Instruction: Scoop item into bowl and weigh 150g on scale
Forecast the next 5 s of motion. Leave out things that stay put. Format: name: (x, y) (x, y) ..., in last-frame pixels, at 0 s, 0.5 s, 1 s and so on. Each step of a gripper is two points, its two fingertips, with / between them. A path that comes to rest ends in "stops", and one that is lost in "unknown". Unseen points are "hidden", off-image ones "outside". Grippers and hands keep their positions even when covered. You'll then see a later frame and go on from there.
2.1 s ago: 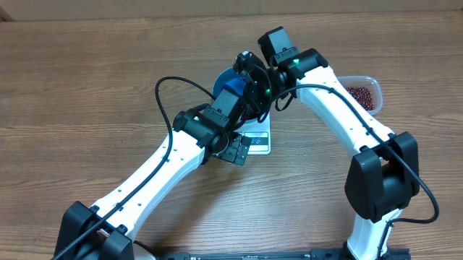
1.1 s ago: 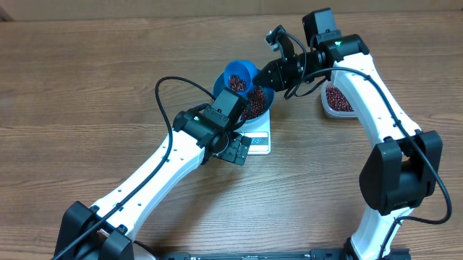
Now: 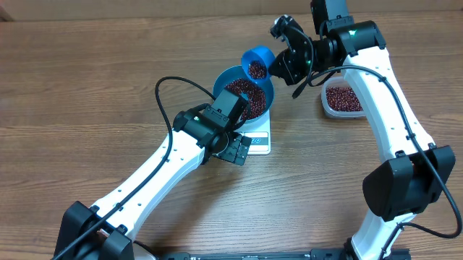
robot's right gripper: (273, 71)/(273, 71) (276, 75)/(276, 75) (272, 76)/(272, 76) (272, 75)/(272, 75) (272, 75)/(272, 75) (271, 72)/(271, 72) (265, 69)/(265, 69) (266, 73)/(266, 73) stops

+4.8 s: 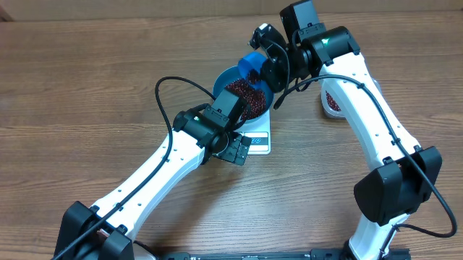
blue measuring scoop: (257, 69) (257, 67) (256, 68) (255, 69) (255, 68) (255, 68) (261, 63) (272, 55) (317, 58) (364, 72) (372, 86)
robot's right gripper: (265, 76)/(265, 76) (264, 75)/(264, 75) (264, 75)/(264, 75) (264, 76)/(264, 76) (264, 76)/(264, 76) (263, 74)/(263, 74) (263, 74)/(263, 74) (272, 64)/(272, 64) (331, 53)/(331, 53) (372, 77)/(372, 77) (378, 87)/(378, 87)

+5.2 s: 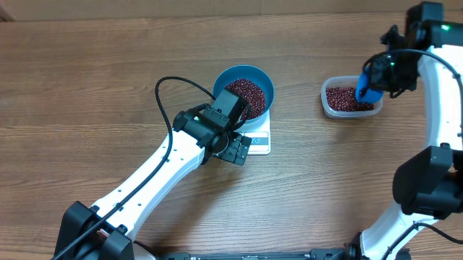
blue measuring scoop: (370, 88) (365, 90) (360, 85) (360, 83) (360, 81) (355, 84) (350, 93) (352, 98) (359, 104) stops
robot's right gripper: (371, 87)/(371, 87) (363, 86)/(363, 86) (357, 82)/(357, 82) (361, 80)/(361, 80) (364, 83)/(364, 83) (360, 86)/(360, 86) (352, 95)/(352, 95) (345, 94)/(361, 98) (350, 91)/(374, 95) (345, 85)/(369, 90) (336, 82)/(362, 86)

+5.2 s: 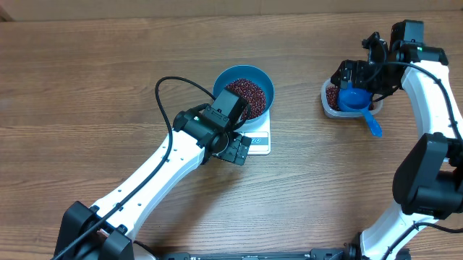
robot's right gripper: (334, 81)/(364, 86) (334, 81)/(364, 85) (334, 81)/(364, 85) (334, 81)/(364, 85) (334, 81)/(364, 85) (334, 81)/(364, 85) (334, 81)/(364, 85) (334, 81)/(364, 85) (328, 80)/(359, 83) (338, 64)/(373, 65) (345, 58)/(383, 57)

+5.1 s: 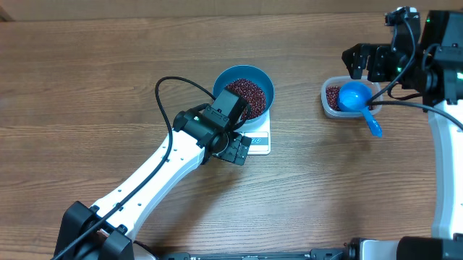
robot's right gripper: (347, 57)/(385, 56) (362, 56)/(407, 50) (346, 87)/(385, 84) (330, 138)/(365, 137) (325, 177)/(360, 176) (324, 155)/(358, 151) (314, 159)/(346, 151) (312, 165)/(343, 155) (316, 159)/(350, 147) (316, 155)/(354, 140) (325, 149)/(364, 141)

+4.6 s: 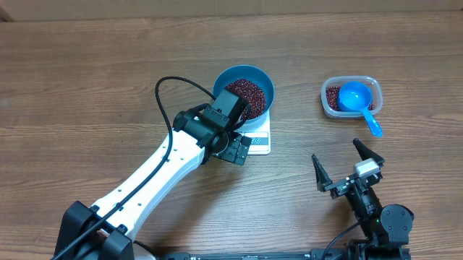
robot's left gripper: (205, 140)/(239, 151) (205, 140)/(239, 151) (205, 140)/(239, 151) (205, 140)/(239, 151) (205, 140)/(239, 151) (196, 128)/(233, 141) (163, 105)/(205, 111) (159, 115)/(196, 119) (154, 139)/(189, 141) (144, 152)/(179, 152) (132, 151)/(171, 153)
robot's right gripper: (316, 155)/(353, 140) (326, 149)/(365, 141) stops

